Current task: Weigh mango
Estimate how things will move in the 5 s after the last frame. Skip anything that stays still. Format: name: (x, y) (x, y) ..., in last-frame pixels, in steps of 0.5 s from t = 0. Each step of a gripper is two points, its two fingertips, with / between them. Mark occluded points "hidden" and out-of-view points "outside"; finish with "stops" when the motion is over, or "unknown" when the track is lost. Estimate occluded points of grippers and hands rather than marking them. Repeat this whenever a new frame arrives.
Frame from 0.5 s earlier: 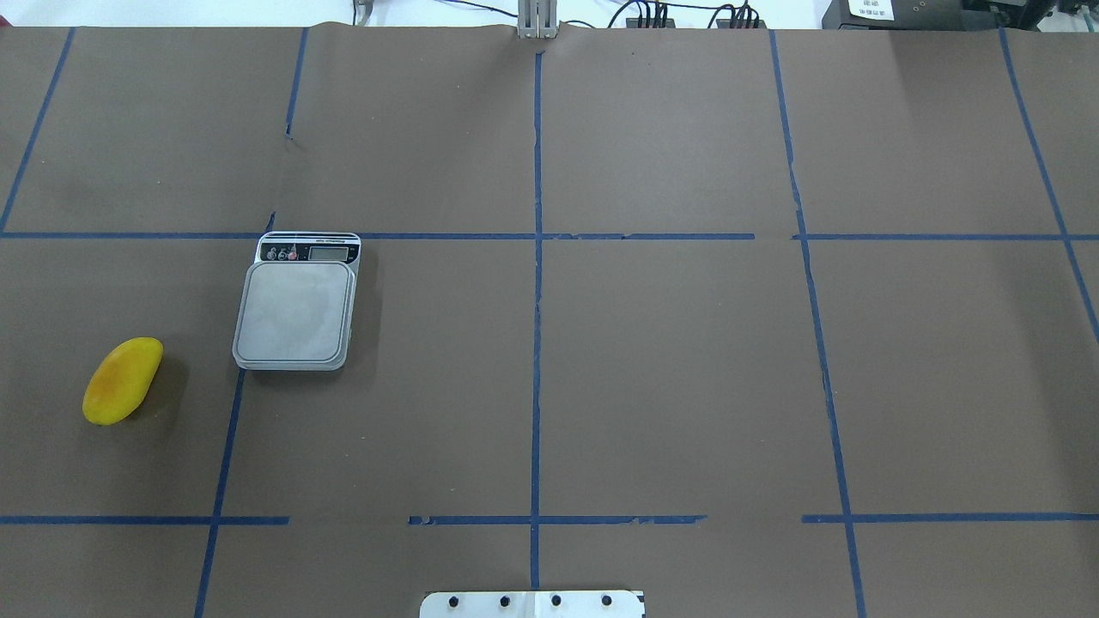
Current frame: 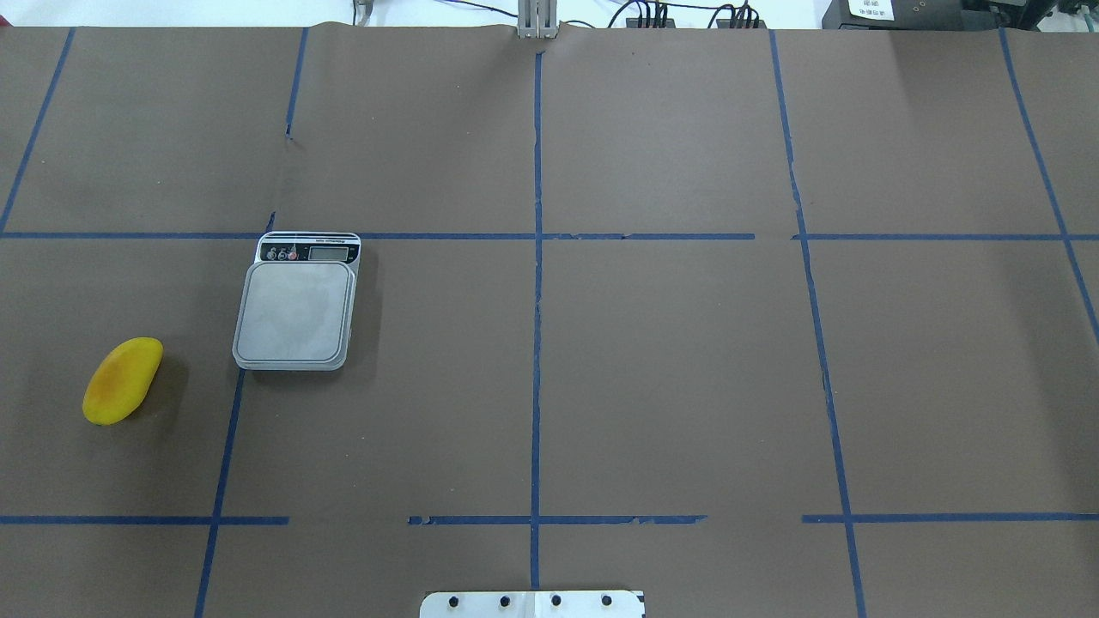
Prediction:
yellow mango: (122, 379) (122, 379) (122, 379) (122, 379) (122, 379) (122, 379) (122, 379) (131, 365) (155, 328) (229, 272) (258, 276)
robot's left gripper: outside outside outside/(34, 244) (68, 312)/(128, 326) (62, 351)/(122, 366) (79, 361)/(137, 375) (97, 375)/(154, 387) (109, 380)/(150, 389) (142, 335)/(183, 337) (217, 284)/(261, 277) (250, 275)/(294, 266)

